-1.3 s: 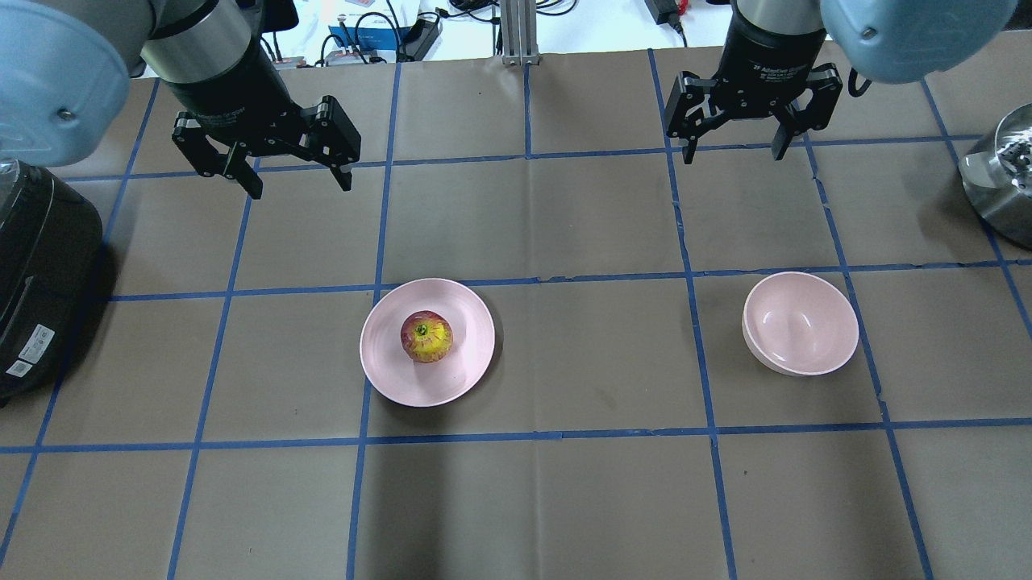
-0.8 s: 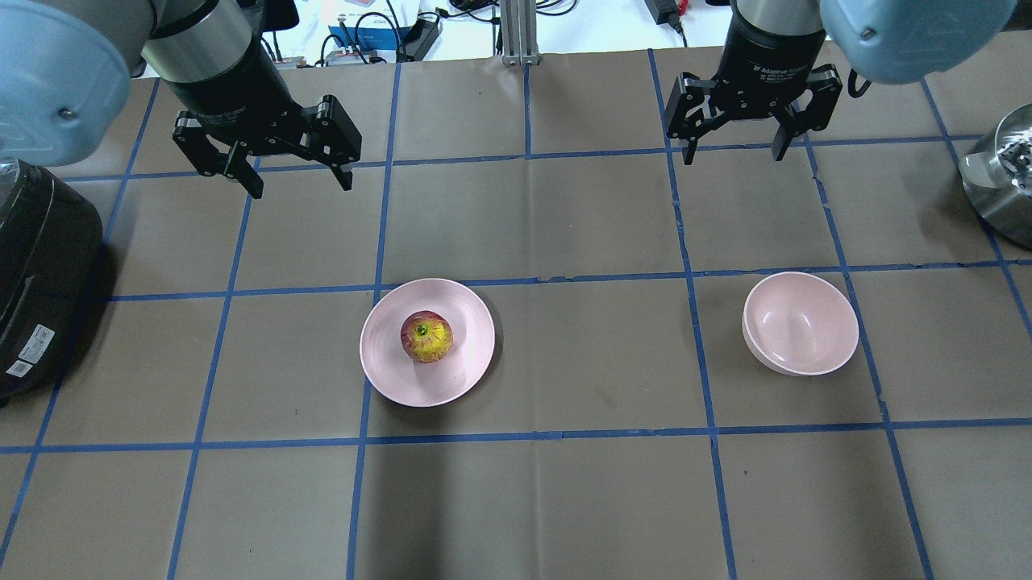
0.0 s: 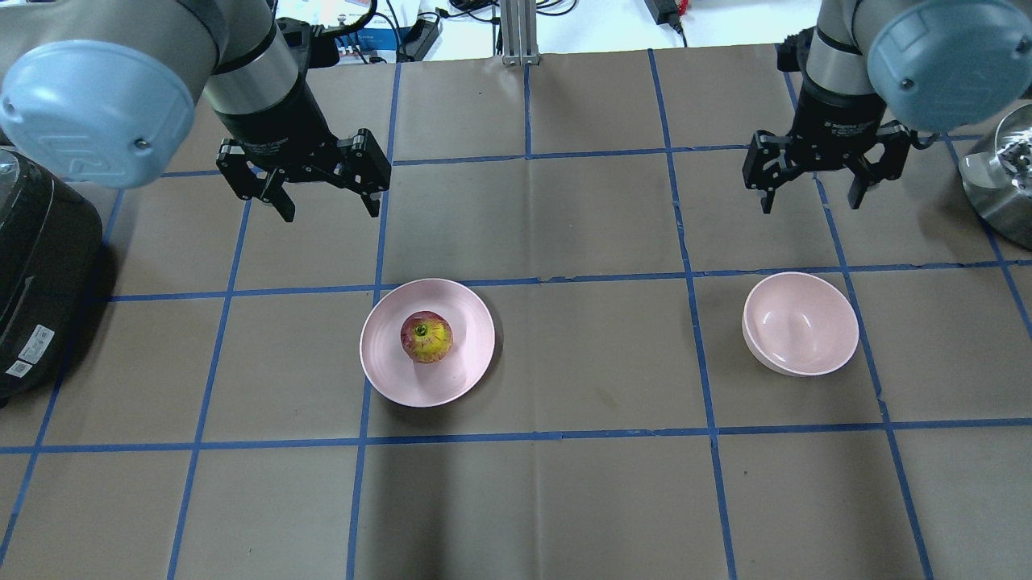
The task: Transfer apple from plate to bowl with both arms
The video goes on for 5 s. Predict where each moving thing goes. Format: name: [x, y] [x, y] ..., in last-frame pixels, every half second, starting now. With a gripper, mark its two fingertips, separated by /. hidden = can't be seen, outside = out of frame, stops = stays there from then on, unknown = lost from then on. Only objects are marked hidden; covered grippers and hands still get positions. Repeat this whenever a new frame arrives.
red-yellow apple: [426, 337] [426, 337] [426, 337] [426, 337] [427, 337] [428, 326] [421, 321] [452, 315] [517, 302] [583, 289] [612, 301]
pink bowl: [800, 324] [800, 324] [800, 324] [780, 311] [739, 284] [664, 277] [619, 295] [613, 304] stops
robot's left gripper: [296, 215]/[374, 210] [346, 262]/[414, 254] [370, 319]/[431, 309] [394, 331]/[452, 320] [401, 334]/[454, 325] [407, 325]/[449, 318] [390, 316]/[439, 309] [419, 321]/[468, 308] [521, 288]/[562, 264] [575, 284]/[610, 258] [590, 310]/[626, 287]
robot's right gripper: [766, 204]/[846, 201] [825, 259]/[898, 259] [825, 304]/[889, 304] [834, 320]/[857, 320] [805, 294]/[809, 294] [705, 281]/[708, 282] [660, 303]/[665, 304] [664, 270]/[711, 277] [747, 154]/[824, 163] [808, 117]/[898, 121] [814, 129]/[904, 130]

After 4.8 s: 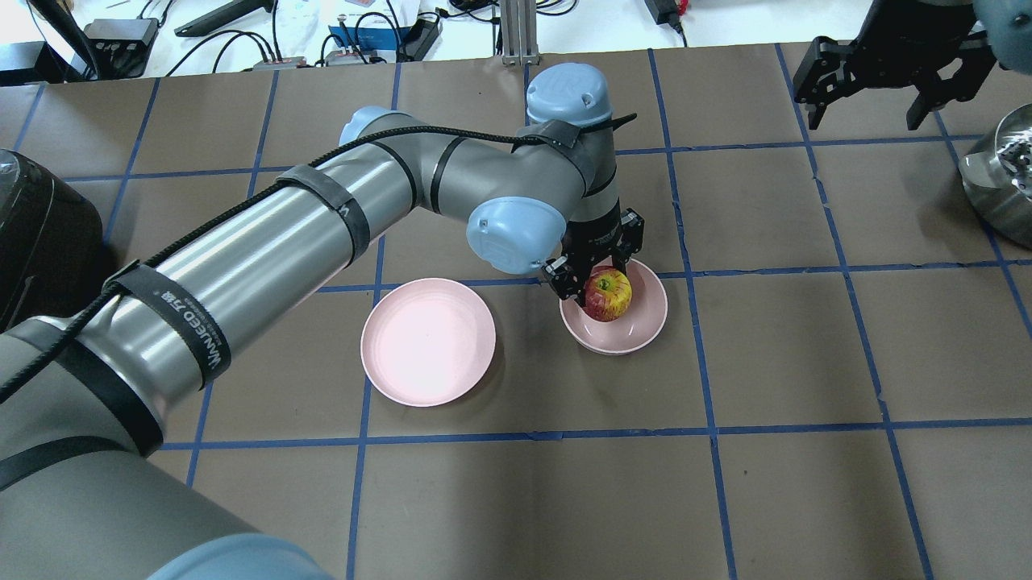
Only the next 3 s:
red-yellow apple: [605, 293] [620, 308] [632, 313] [628, 314] [623, 316] stops
robot's left gripper: [581, 300]/[617, 276] [593, 316]/[631, 292] [566, 301]/[623, 270] [433, 249]/[507, 230] [290, 212]/[372, 209] [274, 181]/[355, 181] [278, 179]/[359, 179]
robot's right gripper: [817, 122]/[908, 124] [804, 133]/[893, 136] [788, 132]/[875, 138] [743, 129]/[829, 135] [704, 137]/[789, 143] [692, 142]/[776, 146] [697, 142]/[781, 145]

